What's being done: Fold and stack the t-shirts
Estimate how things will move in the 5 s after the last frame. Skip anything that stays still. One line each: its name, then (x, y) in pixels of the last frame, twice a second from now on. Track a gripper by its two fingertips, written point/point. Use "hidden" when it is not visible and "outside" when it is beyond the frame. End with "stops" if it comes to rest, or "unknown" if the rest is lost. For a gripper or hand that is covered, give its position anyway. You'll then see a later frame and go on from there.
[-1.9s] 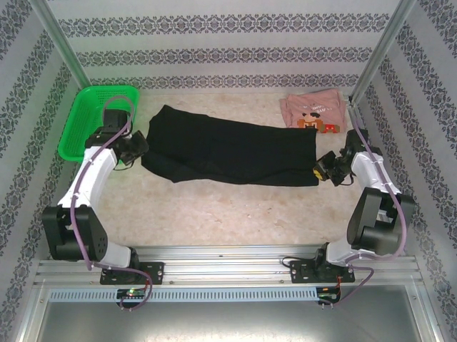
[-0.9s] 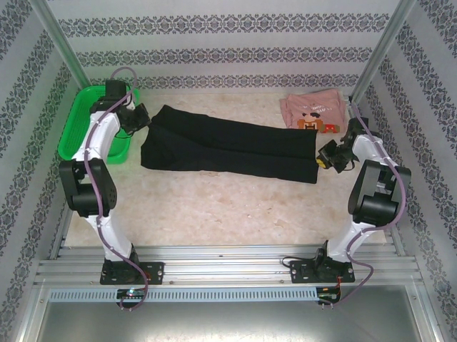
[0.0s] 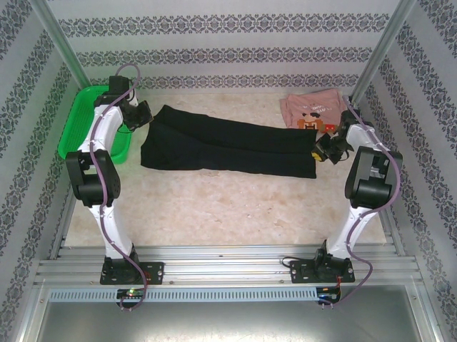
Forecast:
black t-shirt: (223, 145) (223, 145) (222, 144) (222, 144) (222, 144) (222, 144) (222, 144) (224, 145) (226, 147) (229, 150) (230, 153)
robot's left gripper: (149, 120)/(149, 120) (151, 122)/(151, 122) (151, 109)/(162, 100) (136, 128)/(153, 115) (144, 166)/(155, 158) (147, 165)/(155, 157) (149, 153)/(149, 153) (140, 168)/(148, 161) (142, 165)/(152, 156) (152, 154)/(152, 154) (142, 171)/(143, 171)
robot's right gripper: (315, 156)/(315, 156) (314, 156)/(314, 156) (311, 136)/(319, 147) (308, 155)/(320, 169) (303, 169)/(315, 182) (300, 172)/(310, 184) (305, 166)/(311, 174) (309, 175)/(309, 175) (311, 180)/(311, 181) (311, 184)/(311, 184) (311, 190)/(312, 190)

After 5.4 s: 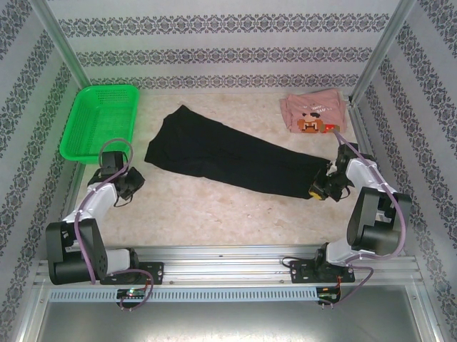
robot's left gripper: (139, 183)/(139, 182) (165, 149)/(176, 142) (184, 159)/(193, 152) (184, 159)/(191, 153) (187, 150)/(189, 149) (187, 157)/(188, 156) (190, 148)/(190, 148) (189, 145)/(195, 139) (184, 159)/(191, 152) (184, 161)/(190, 155) (188, 154)/(189, 154)
robot's right gripper: (312, 194)/(313, 195) (304, 177)/(321, 190) (290, 158)/(310, 167) stops

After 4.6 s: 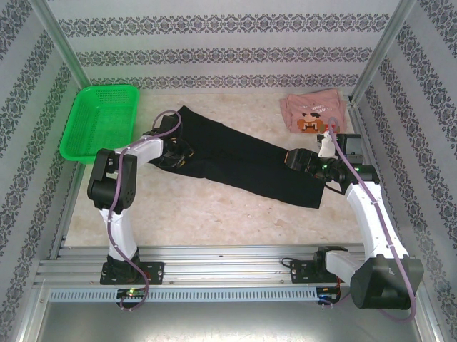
robot's left gripper: (184, 161)/(190, 155) (189, 153)/(189, 153) (194, 135)/(194, 135) (200, 130)/(200, 130) (205, 127)/(206, 127) (195, 126)/(209, 112) (175, 135)/(190, 124) (191, 142)/(195, 139) (199, 133)/(203, 131) (191, 129)/(206, 120) (176, 151)/(185, 147)
robot's right gripper: (288, 159)/(307, 166) (288, 158)/(307, 166) (288, 157)/(307, 166) (287, 160)/(306, 168) (286, 161)/(305, 170) (286, 162)/(306, 171) (279, 168)/(298, 176) (279, 166)/(298, 174) (279, 167)/(299, 175) (280, 170)/(300, 179) (274, 182)/(296, 189)

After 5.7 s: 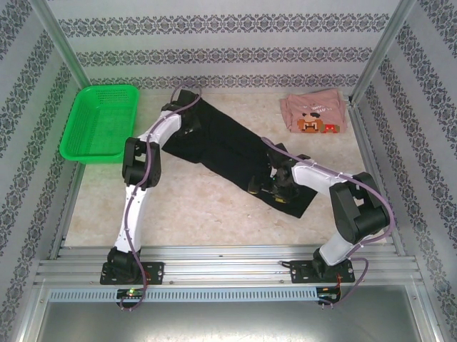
black t-shirt: (237, 155) (241, 157) (241, 157) (240, 158) (232, 161) (220, 164) (216, 164) stops
robot's left gripper: (185, 132)/(194, 128) (194, 118)/(209, 108) (177, 113)/(191, 104) (193, 126)/(200, 122) (198, 122)/(206, 118) (205, 118)/(213, 114) (195, 112)/(210, 100) (172, 134)/(188, 122) (172, 222)/(184, 214) (175, 234)/(185, 226) (181, 240)/(188, 234)
robot's right gripper: (253, 192)/(275, 199) (235, 190)/(254, 202) (266, 180)/(287, 187) (261, 188)/(278, 191) (233, 202)/(250, 206) (200, 206)/(216, 212) (194, 201)/(213, 210) (235, 214)/(255, 222) (240, 233)/(254, 238) (235, 232)/(248, 237) (235, 232)/(247, 236)

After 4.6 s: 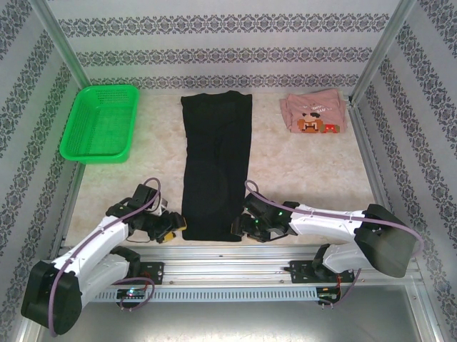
black t-shirt: (216, 165) (216, 165) (216, 165) (216, 164) (217, 162) (217, 160) (218, 154) (218, 142) (218, 139) stops
robot's left gripper: (176, 235)/(185, 228) (181, 239)/(188, 235) (188, 228)/(190, 227) (190, 222)/(191, 222) (190, 224)/(191, 224) (189, 222)/(189, 222) (192, 205)/(193, 205) (190, 174)/(190, 173) (189, 150)/(189, 150) (192, 141)/(192, 141) (189, 137)/(196, 131)
robot's right gripper: (235, 232)/(248, 236) (235, 232)/(247, 236) (235, 233)/(246, 237) (237, 234)/(246, 237) (236, 235)/(238, 236) (236, 230)/(236, 230) (253, 217)/(253, 217) (251, 173)/(252, 173) (248, 146)/(249, 146) (247, 140)/(247, 140) (244, 133)/(249, 136)

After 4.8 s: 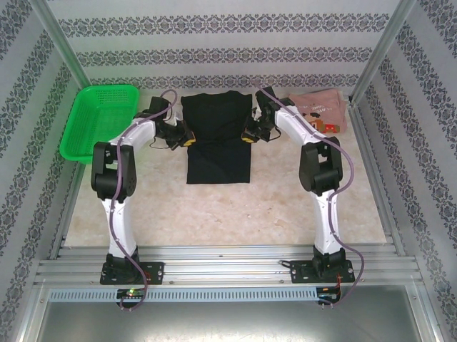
robot's left gripper: (193, 141)/(194, 140) (184, 102)/(193, 92) (172, 159)/(183, 148) (181, 170)/(189, 162) (198, 148)/(201, 146) (202, 137)/(205, 133) (194, 120)/(199, 111) (183, 145)/(192, 137) (174, 182)/(184, 174) (170, 203)/(182, 193) (182, 195)/(194, 186)
robot's right gripper: (245, 139)/(246, 139) (245, 112)/(254, 119) (244, 161)/(255, 168) (240, 163)/(248, 169) (234, 149)/(235, 150) (236, 136)/(237, 138) (231, 97)/(234, 101) (230, 132)/(232, 134) (228, 129)/(229, 131) (233, 124)/(236, 131) (245, 153)/(255, 160)

